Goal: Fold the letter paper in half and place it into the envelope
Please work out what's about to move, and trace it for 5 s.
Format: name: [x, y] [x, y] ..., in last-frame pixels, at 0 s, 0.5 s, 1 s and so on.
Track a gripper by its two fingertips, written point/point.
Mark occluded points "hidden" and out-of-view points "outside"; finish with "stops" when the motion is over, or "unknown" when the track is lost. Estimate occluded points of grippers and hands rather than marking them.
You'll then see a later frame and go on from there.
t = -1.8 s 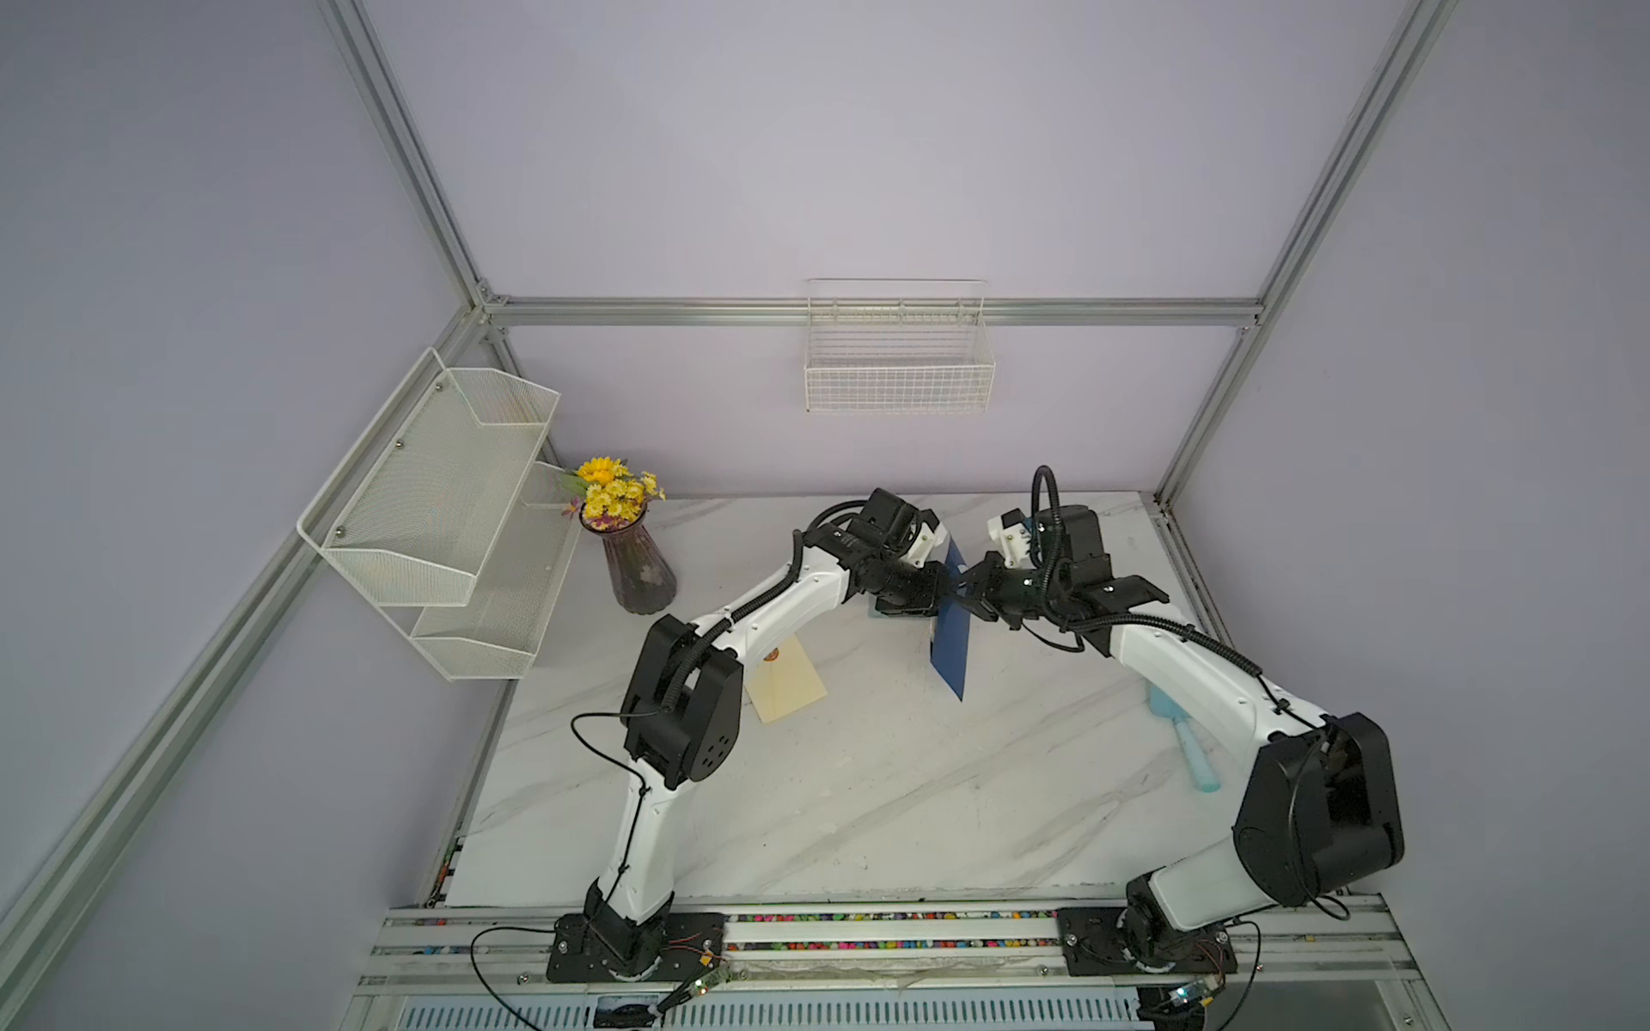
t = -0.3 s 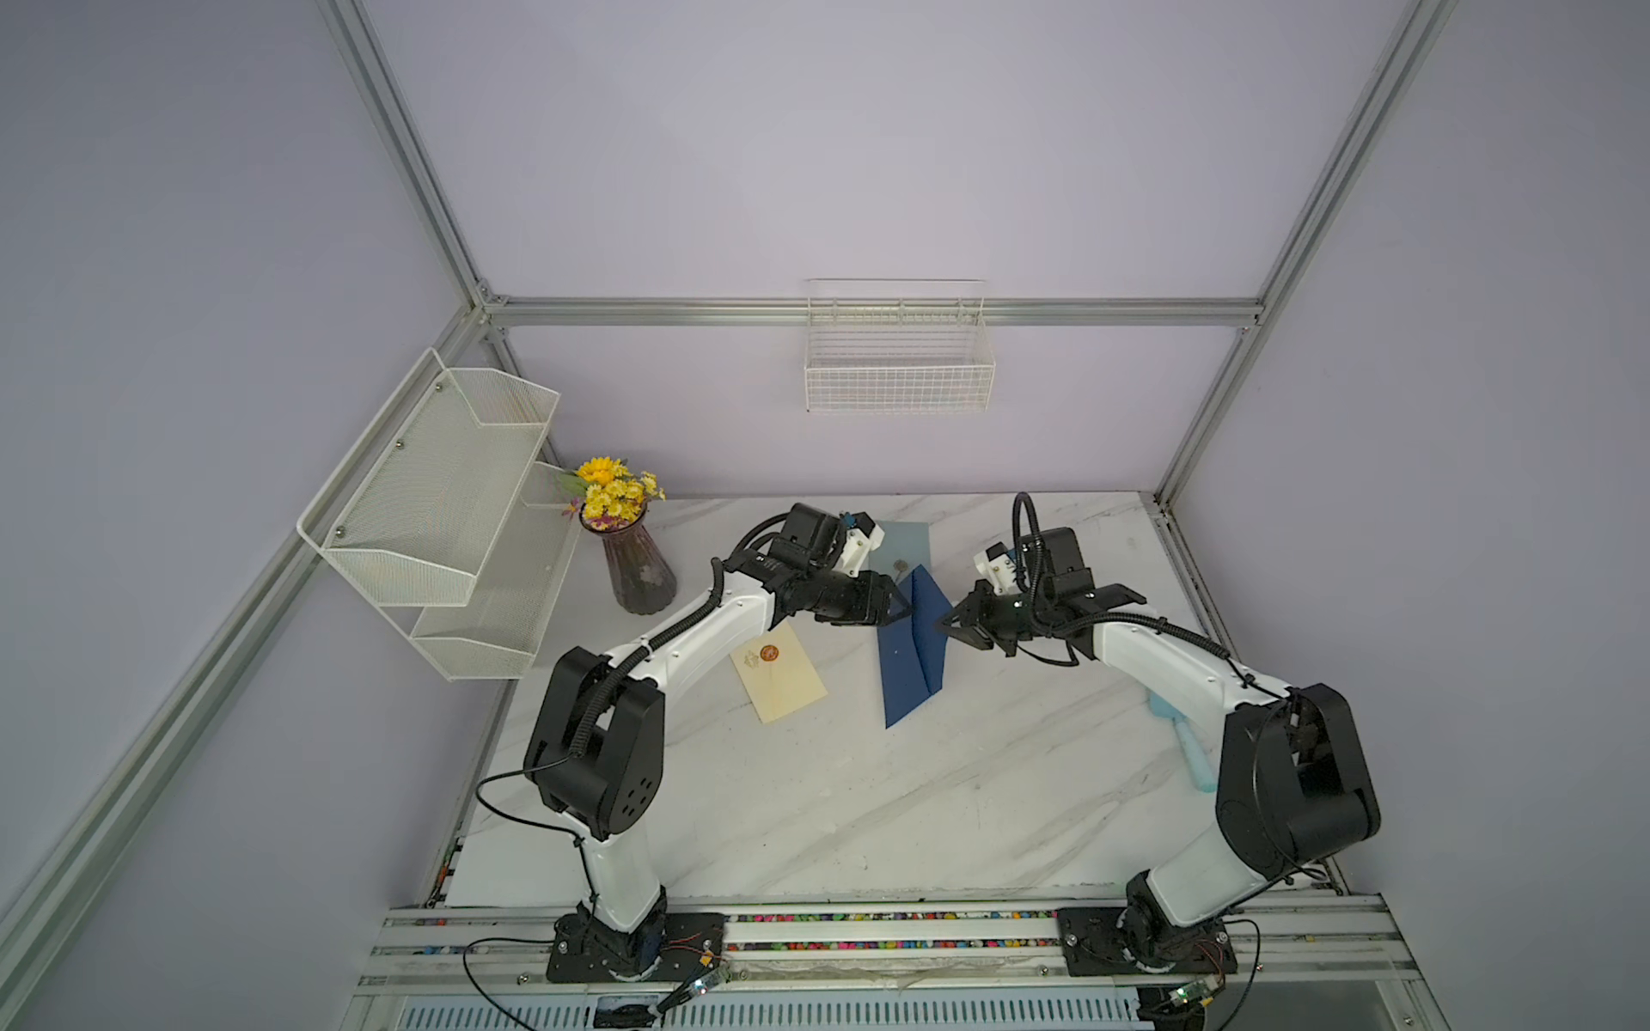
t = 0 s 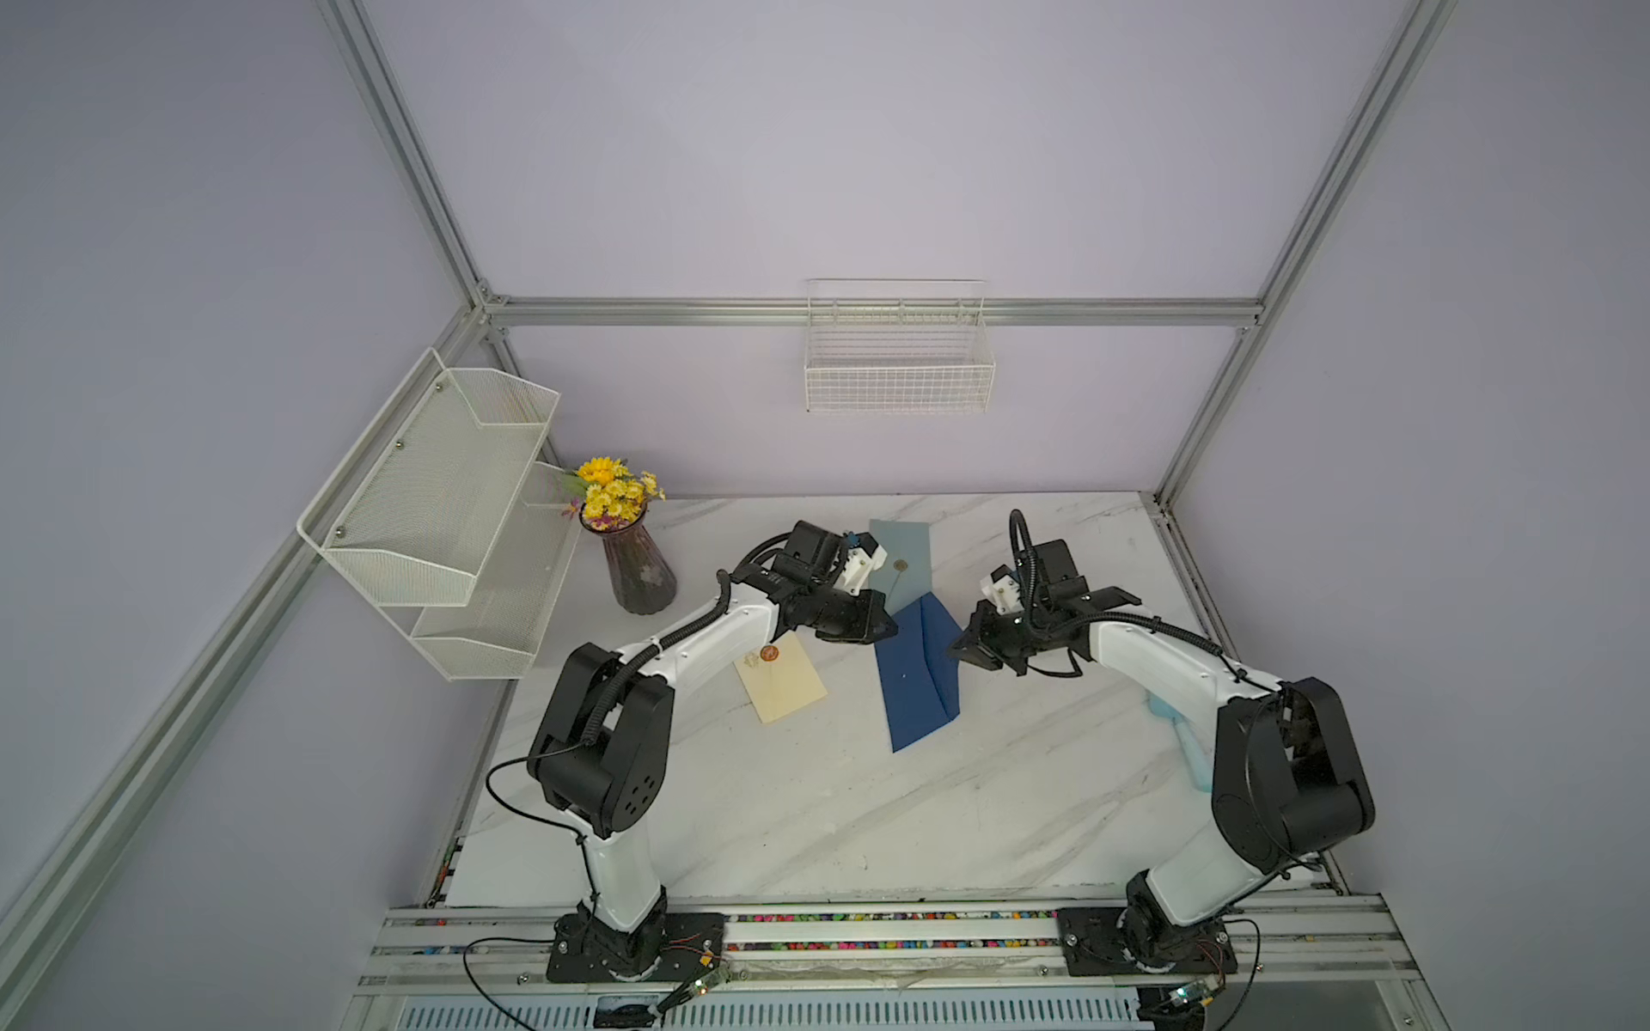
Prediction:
robot's left gripper: [896, 630]/[897, 630] [909, 679]/[909, 679] [904, 692]/[905, 692] [904, 694]/[905, 694] [904, 695]/[905, 695] [902, 696]/[902, 696] [912, 659]/[912, 659] [917, 674]/[918, 674] [906, 699]/[907, 699] stops
robot's right gripper: [947, 650]/[948, 652] [958, 683]/[963, 685] [941, 676]/[968, 693] [919, 655]/[944, 678] [913, 666]/[936, 690] [932, 686]/[933, 687] [930, 686]/[932, 687] [929, 686]/[931, 687] [925, 683]/[926, 684] [913, 691]/[914, 692] [909, 700]/[910, 701]

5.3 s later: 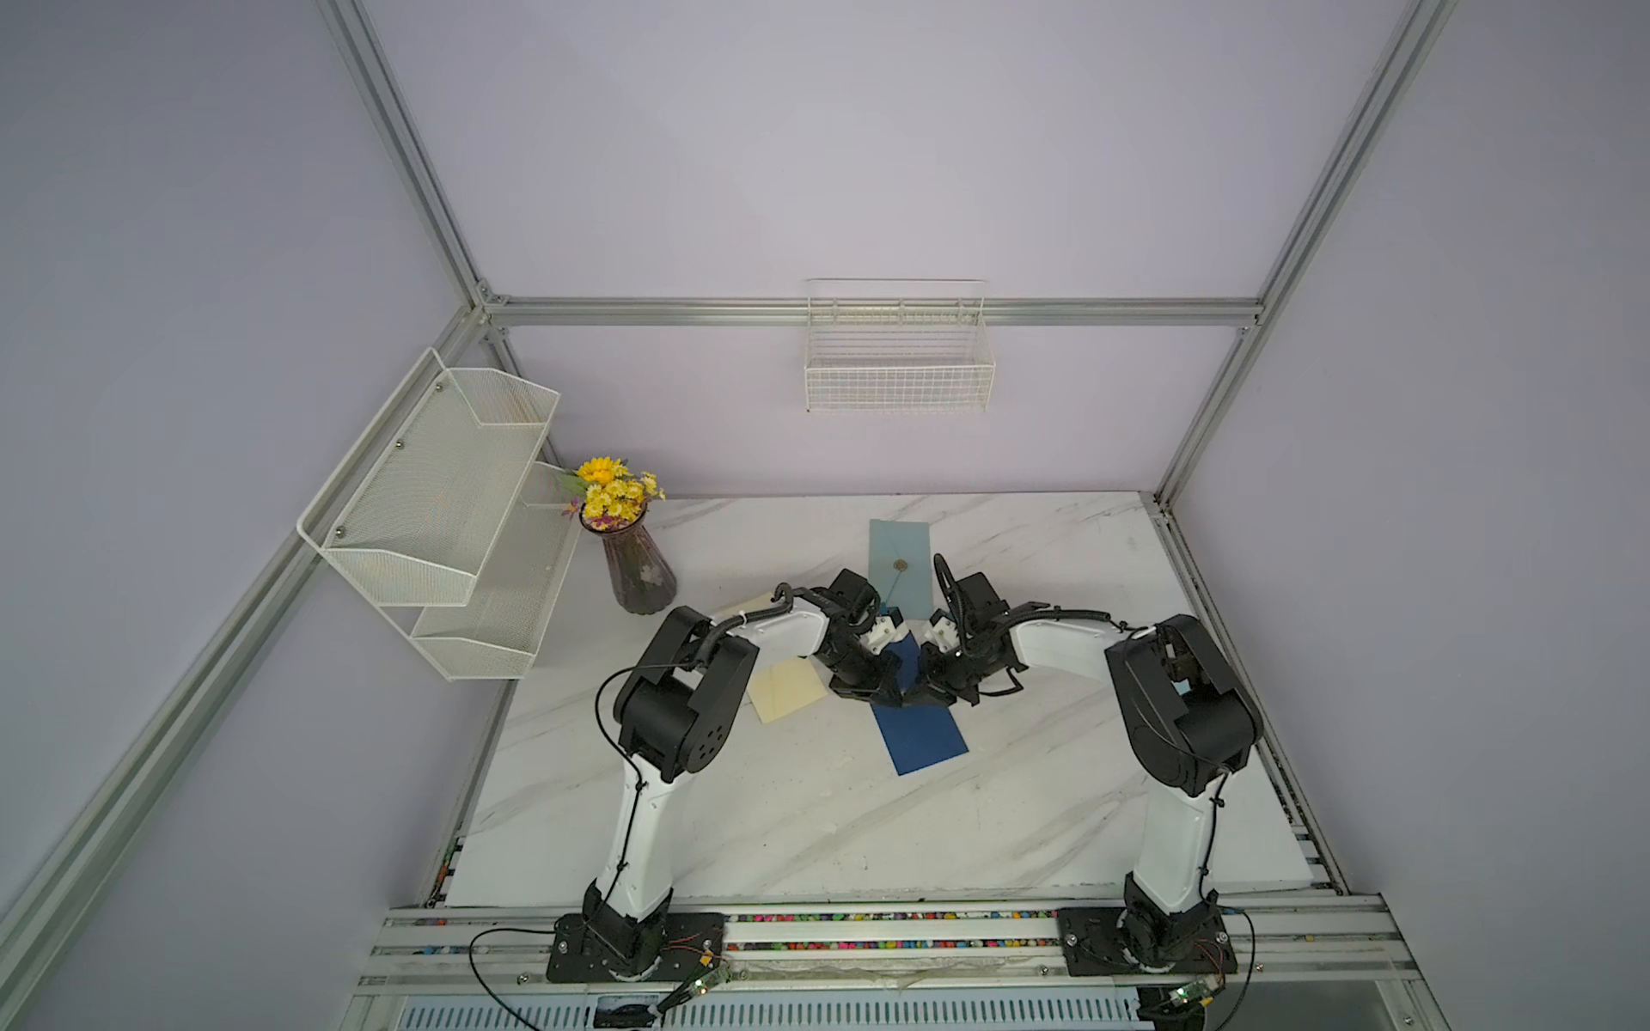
robot's left gripper: [899, 705]/[900, 705] [882, 704]/[882, 704] [882, 704]/[882, 704] [881, 703]/[882, 703] [881, 703]/[882, 703] [881, 703]/[882, 703] [881, 703]/[882, 703] [880, 703]/[881, 703] [879, 703]/[879, 703] [878, 701]/[879, 701] [874, 643]/[881, 644]
robot's right gripper: [906, 701]/[907, 702] [903, 703]/[904, 703] [904, 701]/[905, 701] [927, 700]/[929, 700] [919, 702]/[921, 702] [893, 712]/[895, 713] [922, 701]/[924, 702] [926, 694]/[927, 695] [900, 690]/[902, 691] [896, 690]/[897, 690] [906, 639]/[914, 641]

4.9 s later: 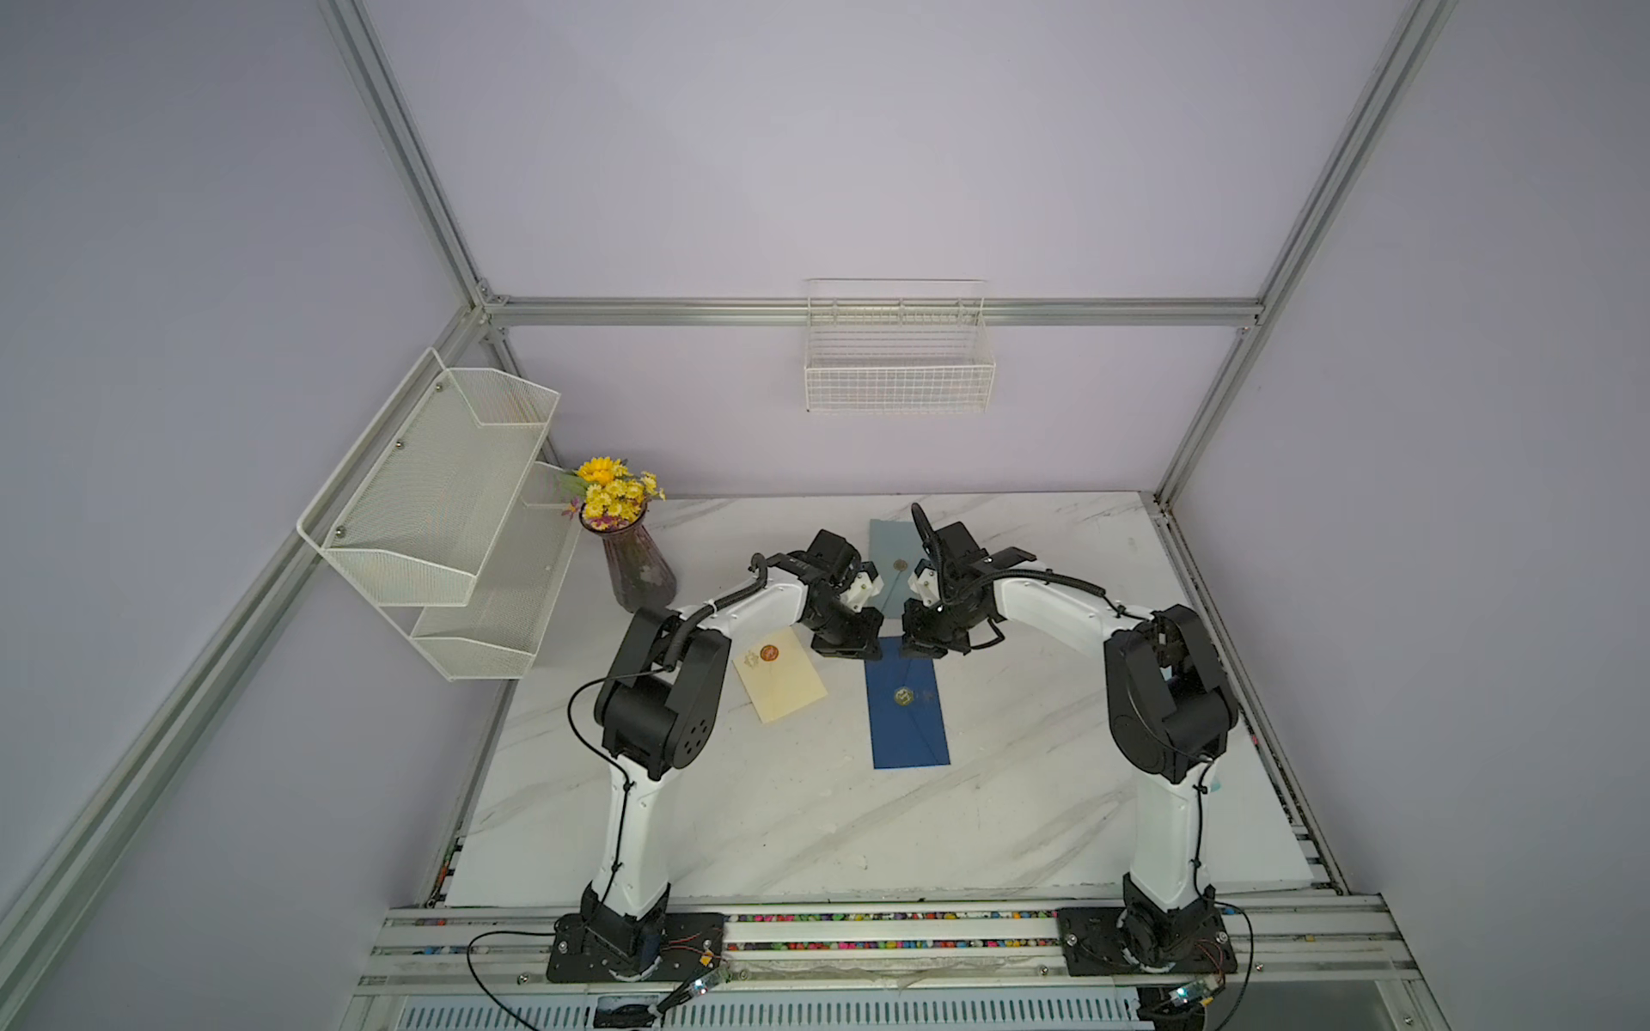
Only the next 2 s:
robot's left gripper: [880, 655]/[881, 655] [772, 622]/[829, 625] [622, 644]/[685, 628] [615, 643]/[675, 630] [630, 639]/[692, 635]
robot's right gripper: [901, 652]/[902, 653] [951, 606]/[1004, 618] [1011, 620]/[1069, 623] [1035, 627]/[1093, 631] [1048, 627]/[1107, 635]

